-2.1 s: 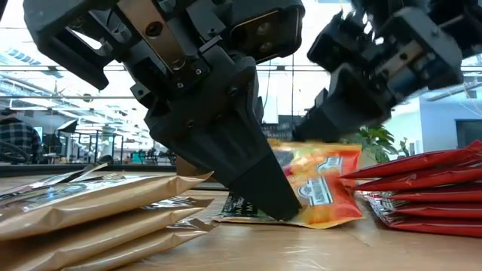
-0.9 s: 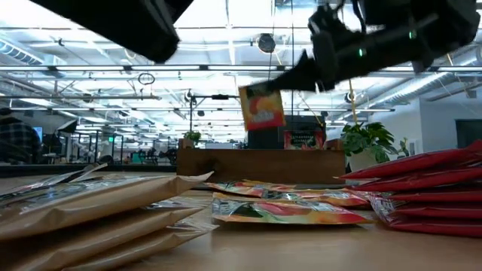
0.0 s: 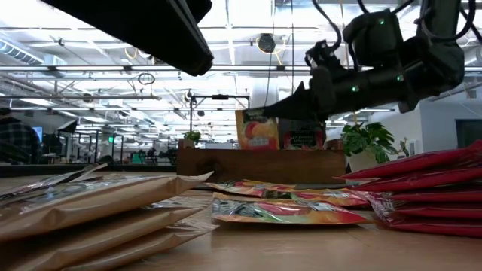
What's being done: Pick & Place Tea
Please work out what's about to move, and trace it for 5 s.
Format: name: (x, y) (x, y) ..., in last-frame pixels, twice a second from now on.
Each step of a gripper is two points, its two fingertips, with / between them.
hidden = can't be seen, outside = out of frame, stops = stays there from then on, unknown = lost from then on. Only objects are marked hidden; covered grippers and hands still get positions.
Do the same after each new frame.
orange tea packet: (258, 131) (261, 142) (261, 158) (261, 158) (261, 158) (261, 158) hidden (261, 158) hidden (261, 158) hidden
tan vanilla tea packet: (75, 202) (75, 202) (75, 202) (75, 202) (75, 202) (72, 203) (50, 208) (28, 213) (15, 215) stops
tan vanilla tea packet: (87, 230) (87, 230) (87, 230) (87, 230) (87, 230) (85, 231) (81, 233) (66, 232) (51, 230) stops
tan vanilla tea packet: (113, 247) (113, 247) (113, 247) (113, 247) (113, 247) (113, 247) (120, 244) (129, 233) (139, 226) stops
red tea packet: (418, 163) (418, 163) (418, 163) (409, 166) (400, 168) (376, 176) (340, 189) stops
red tea packet: (426, 178) (426, 178) (426, 178) (419, 180) (412, 182) (403, 184) (395, 186) stops
left gripper: (196, 75)/(209, 62) (192, 75)/(206, 64) (188, 78)/(202, 67) outside outside outside (40, 195)/(51, 187) (74, 194)/(89, 185) (81, 193)/(99, 184) (103, 188)/(117, 180) (128, 182)/(139, 175)
right gripper: (261, 115)/(264, 111) (261, 124)/(263, 120) (264, 113)/(279, 122) (225, 114)/(236, 132) (187, 115)/(194, 142) (157, 116)/(160, 151) (162, 128)/(165, 163) (171, 133)/(175, 161) (203, 170)/(235, 185) (185, 146)/(194, 170) (196, 158)/(202, 181)

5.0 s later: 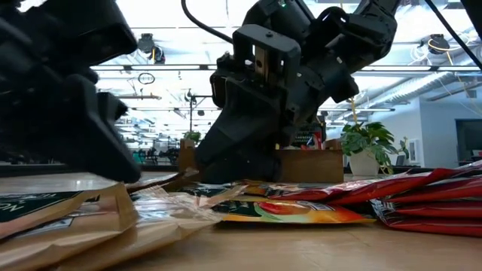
tan vanilla tea packet: (15, 215) (15, 215) (15, 215) (18, 217) (18, 217) (18, 217) (72, 211) (134, 207) (166, 200) (167, 152) (169, 104)
tan vanilla tea packet: (51, 230) (51, 230) (51, 230) (54, 232) (54, 232) (54, 232) (83, 230) (128, 211) (154, 203) (155, 157) (155, 111)
tan vanilla tea packet: (139, 226) (145, 225) (151, 225) (188, 219) (188, 221) (188, 221) (192, 218) (215, 207) (222, 207) (211, 204) (201, 201)
orange tea packet: (290, 212) (290, 212) (290, 212) (346, 215) stops
red tea packet: (339, 189) (339, 189) (339, 189) (352, 190) stops
red tea packet: (395, 186) (395, 186) (395, 186) (410, 189) stops
left gripper: (128, 182)/(139, 175) (151, 172)/(162, 164) (68, 175)/(81, 170) (141, 203)/(155, 196) (95, 148)/(109, 140) outside (0, 241)/(8, 218) (64, 269)/(87, 260) (102, 267)/(132, 248) (93, 205)/(119, 187) (84, 142)/(105, 126)
right gripper: (196, 158)/(202, 181) (197, 170)/(205, 185) (197, 166)/(209, 184) (200, 160)/(203, 188) (190, 157)/(194, 178) (191, 143)/(191, 169) (200, 129)/(195, 163) (212, 103)/(201, 151) (217, 148)/(223, 187) (213, 114)/(219, 136) (209, 80)/(215, 86)

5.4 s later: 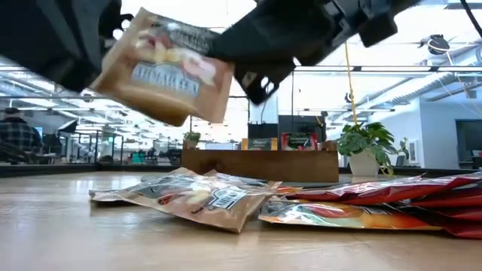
tan vanilla tea packet: (170, 66) (189, 72) (208, 78) (203, 75) (198, 76) (201, 80) (205, 85) (201, 75) (202, 75) (206, 82) (214, 78)
tan vanilla tea packet: (156, 74) (163, 76) (170, 79) (174, 80) (175, 85) (137, 117) (90, 155) (91, 187) (94, 196) stops
tan vanilla tea packet: (192, 199) (192, 199) (192, 199) (192, 199) (192, 199) (190, 206) (188, 215) stops
left gripper: (77, 92)/(95, 77) (95, 80)/(110, 68) (113, 69)/(125, 60) (133, 65)/(143, 58) (148, 73)/(158, 63) (117, 101)/(129, 89) (74, 133)/(89, 118) (99, 89)/(107, 82) (119, 67)/(112, 78) (135, 86)/(105, 105) (140, 92)/(104, 107)
right gripper: (206, 53)/(212, 45) (222, 60)/(227, 51) (238, 66)/(243, 57) (234, 62)/(239, 54) (230, 63)/(235, 55) (233, 68)/(238, 59) (237, 72)/(242, 64) (230, 65)/(235, 57) (227, 67)/(232, 59) (224, 75)/(228, 68) (225, 72)/(228, 66)

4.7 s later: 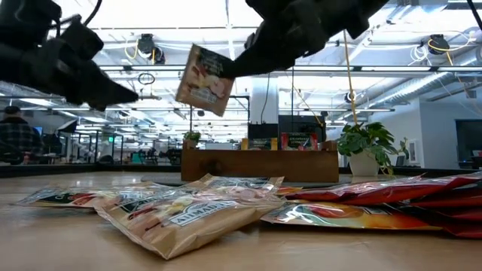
tan vanilla tea packet: (206, 80) (219, 78) (214, 110) (210, 126) (213, 121) (219, 113) (220, 122) (221, 126) (213, 120) (202, 101) (194, 93)
left gripper: (138, 97)/(102, 109) (141, 88)/(105, 105) (141, 89)/(105, 105) (140, 91)/(105, 106) (140, 91)/(105, 106) (140, 91)/(105, 106) (139, 95)/(104, 108) (139, 95)/(104, 109) (149, 93)/(121, 103) (172, 87)/(164, 87) (187, 87)/(191, 81)
right gripper: (221, 75)/(224, 69) (228, 70)/(231, 65) (222, 100)/(224, 95) (223, 127)/(224, 121) (228, 122)/(228, 117) (234, 111)/(233, 105) (237, 122)/(234, 117) (238, 129)/(235, 123) (233, 126)/(229, 120) (225, 109)/(221, 104) (218, 102)/(215, 98)

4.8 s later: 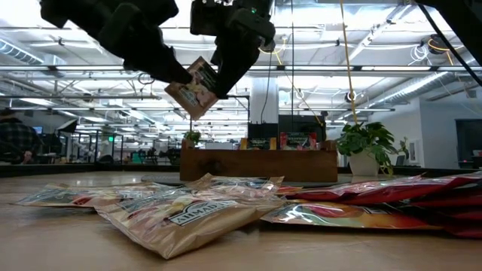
tan vanilla tea packet: (194, 88) (191, 98) (194, 99) (198, 91) (202, 83) (205, 77) (206, 79) (213, 85) (225, 92) (223, 109) (216, 132)
left gripper: (188, 83)/(192, 77) (190, 95)/(194, 90) (193, 97)/(197, 92) (196, 90)/(200, 85) (200, 82)/(203, 77) (202, 77)/(206, 72) (202, 78)/(206, 73) (199, 83)/(203, 76) (157, 80)/(162, 73) (124, 79)/(131, 72) (107, 82)/(115, 74)
right gripper: (219, 97)/(215, 93) (215, 107)/(212, 102) (216, 90)/(211, 87) (222, 62)/(221, 54) (228, 63)/(228, 52) (221, 70)/(223, 63) (217, 70)/(218, 64) (225, 79)/(227, 74) (237, 85)/(236, 80) (234, 99)/(231, 95) (225, 119)/(222, 115)

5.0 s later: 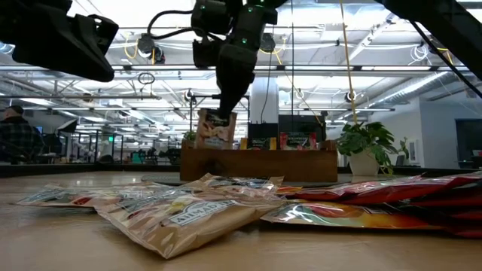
tan vanilla tea packet: (215, 131) (216, 143) (215, 152) stops
orange tea packet: (346, 215) (346, 215) (346, 215) (346, 215) (346, 215) (346, 215) (346, 215) (346, 215) (346, 215) (352, 216) (384, 215)
red tea packet: (352, 190) (352, 190) (352, 190) (352, 190) (352, 190) (352, 190) (352, 190) (352, 190) (352, 190) (354, 195) (369, 198)
red tea packet: (410, 189) (410, 189) (410, 189) (410, 189) (410, 189) (410, 189) (410, 189) (410, 189) (410, 189) (416, 188) (442, 173)
left gripper: (106, 81)/(114, 74) (115, 85)/(123, 77) (120, 88)/(128, 81) (124, 81)/(123, 78) (154, 59)/(123, 68) (221, 75)/(175, 84) (291, 89)/(253, 92) (333, 130)/(321, 134) (327, 166)/(316, 169) (330, 191)/(336, 185) (354, 198)/(363, 188)
right gripper: (224, 118)/(221, 114) (224, 130)/(221, 126) (224, 129)/(221, 125) (253, 87)/(252, 79) (322, 75)/(323, 58) (350, 93)/(342, 76) (359, 116)/(343, 88) (378, 142)/(347, 112) (391, 168)/(370, 143) (393, 176)/(377, 153) (398, 185)/(377, 167)

